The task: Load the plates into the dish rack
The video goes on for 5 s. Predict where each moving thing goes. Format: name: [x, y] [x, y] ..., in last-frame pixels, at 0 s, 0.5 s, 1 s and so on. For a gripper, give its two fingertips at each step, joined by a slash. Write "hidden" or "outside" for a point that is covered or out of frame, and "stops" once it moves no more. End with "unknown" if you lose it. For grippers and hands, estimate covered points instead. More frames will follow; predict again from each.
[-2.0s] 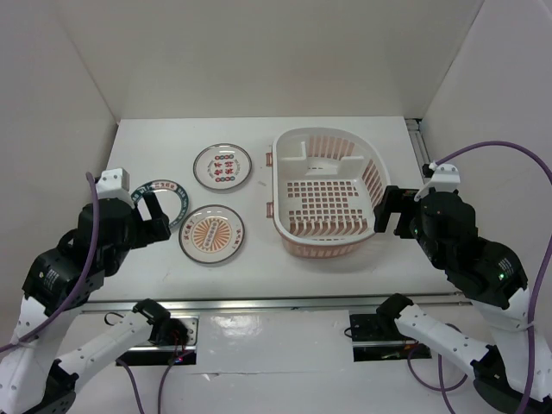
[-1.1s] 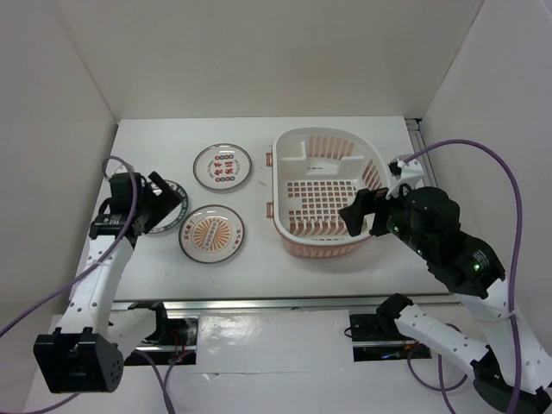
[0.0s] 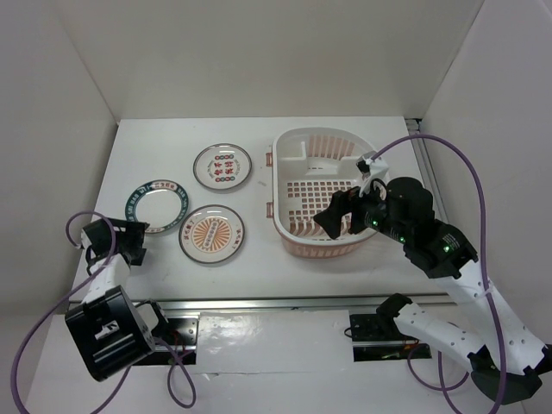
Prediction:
green-rimmed plate: [157, 207] [157, 207] [153, 199] [153, 196] [171, 150] [209, 166] [231, 174] [251, 172] [322, 157] [315, 196] [315, 206]
robot's left gripper: [143, 248]/[146, 224] [142, 239]/[142, 221] [140, 222]/[140, 222] [138, 215]/[138, 215] [142, 165]/[142, 165] [178, 176]/[178, 176] [200, 179]/[200, 179] [191, 187]/[208, 181] [177, 198]/[199, 192] stops
robot's right gripper: [315, 216]/[341, 203] [314, 217]/[340, 203] [314, 216]/[340, 203] [309, 219]/[335, 208] [287, 200]/[307, 186] [258, 187]/[276, 173] [248, 173]/[253, 169] [267, 169]/[269, 168] [339, 162]/[342, 162] [328, 194]/[331, 194] [327, 202]/[330, 202]

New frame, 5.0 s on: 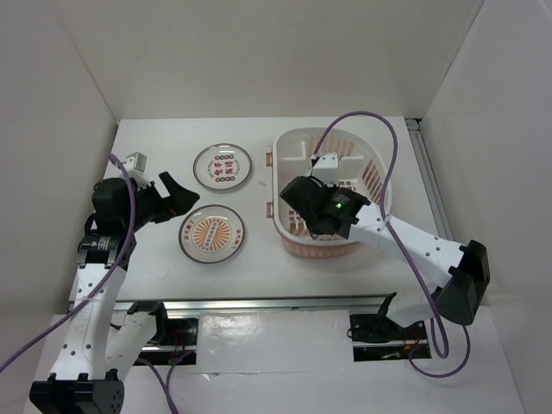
plate with red characters: [223, 167] [223, 167] [223, 167] [223, 167] [223, 167] [223, 167] [223, 167] [223, 166] [223, 161] [213, 144] [243, 182]
robot's left gripper: [174, 201]/[197, 194] [174, 201]/[197, 195] [173, 202]/[196, 195] [171, 203]/[195, 196] [171, 203]/[194, 195] [169, 201]/[183, 182] [182, 193]/[192, 173] [194, 177]/[201, 166] [199, 169]/[199, 169] [180, 150]/[180, 150] [211, 182]/[211, 182]
robot's right gripper: [327, 202]/[330, 202] [328, 204]/[331, 204] [326, 207]/[329, 207] [319, 211]/[325, 211] [305, 206]/[337, 204] [303, 191]/[339, 186] [291, 203]/[325, 192] [286, 203]/[320, 191] [283, 204]/[317, 192] [275, 163]/[304, 152] [268, 160]/[292, 149]

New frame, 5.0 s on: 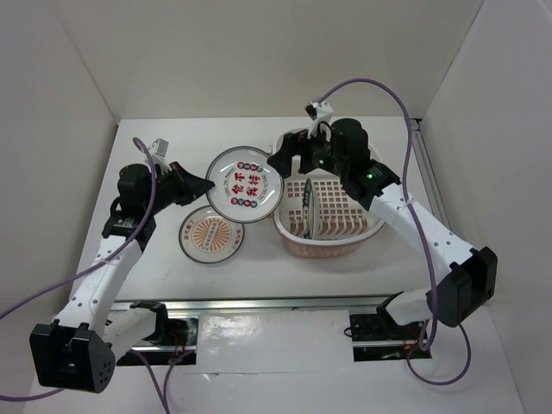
plate with red characters: [245, 185] [253, 178] [266, 168] [306, 168] [339, 187] [337, 197] [335, 206] [331, 208] [327, 210] stops
robot's left gripper: [212, 182]/[212, 182] [216, 179]/[216, 179] [204, 177]/[221, 171] [187, 187]/[209, 184] [185, 195]/[208, 192] [184, 196]/[207, 193] [182, 196]/[206, 192] [181, 197]/[205, 193] [180, 197]/[204, 194] stops
robot's right gripper: [269, 160]/[293, 150] [271, 169]/[286, 162] [284, 162]/[284, 162] [384, 133]/[385, 133] [360, 175]/[361, 174] [355, 184]/[356, 184] [352, 191]/[353, 191] [346, 194]/[352, 193] [338, 197]/[347, 196] [329, 200]/[356, 198] [325, 195]/[359, 194]

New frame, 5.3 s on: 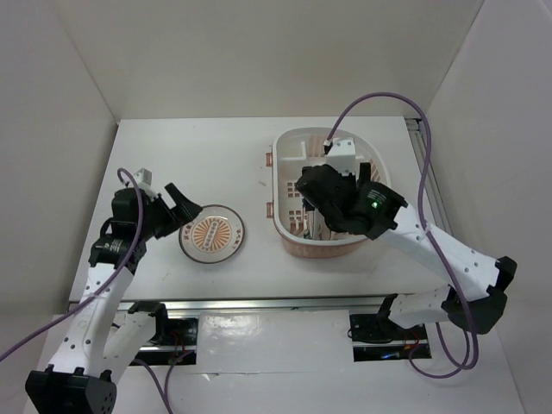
orange sunburst plate: [211, 234] [211, 234] [211, 234] [216, 224] [207, 212] [216, 206] [231, 202] [237, 199] [312, 131] [353, 158] [360, 188]
robot's left gripper: [177, 220]/[200, 207] [176, 265]/[193, 243] [184, 259]/[194, 244] [193, 243]/[193, 243] [182, 230]/[182, 230] [190, 204]/[190, 204] [200, 204]/[200, 204] [200, 200]/[203, 201] [178, 196]/[199, 193] [179, 204]/[202, 200] [181, 206]/[203, 202]
robot's right gripper: [318, 192]/[355, 189] [287, 196]/[324, 184] [282, 193]/[319, 181] [281, 199]/[317, 185] [277, 201]/[312, 186] [258, 177]/[287, 159] [260, 179]/[282, 161] [264, 181]/[264, 181] [332, 124]/[332, 124] [391, 160]/[391, 160] [381, 182]/[382, 182]

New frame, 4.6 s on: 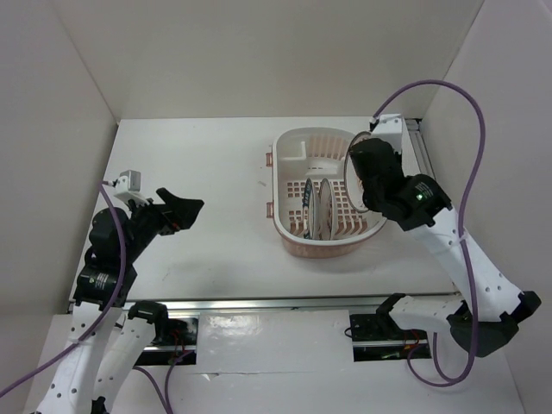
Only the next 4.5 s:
orange sunburst plate: [361, 173] [360, 194] [355, 204] [350, 207] [346, 209] stops
robot's left gripper: [179, 204]/[202, 200] [181, 206]/[203, 202] [180, 206]/[202, 202] [179, 207]/[202, 203] [179, 207]/[201, 202] [177, 207]/[201, 202] [177, 207]/[200, 203] [176, 207]/[200, 202] [160, 206]/[188, 198] [148, 216]/[178, 209]
robot's right gripper: [386, 169]/[386, 169] [380, 185]/[381, 185] [373, 194]/[374, 194] [371, 199]/[371, 199] [367, 200]/[368, 200] [360, 201]/[369, 201] [349, 204]/[372, 204] [341, 199]/[376, 200] [353, 198]/[392, 200] [378, 213]/[416, 215]

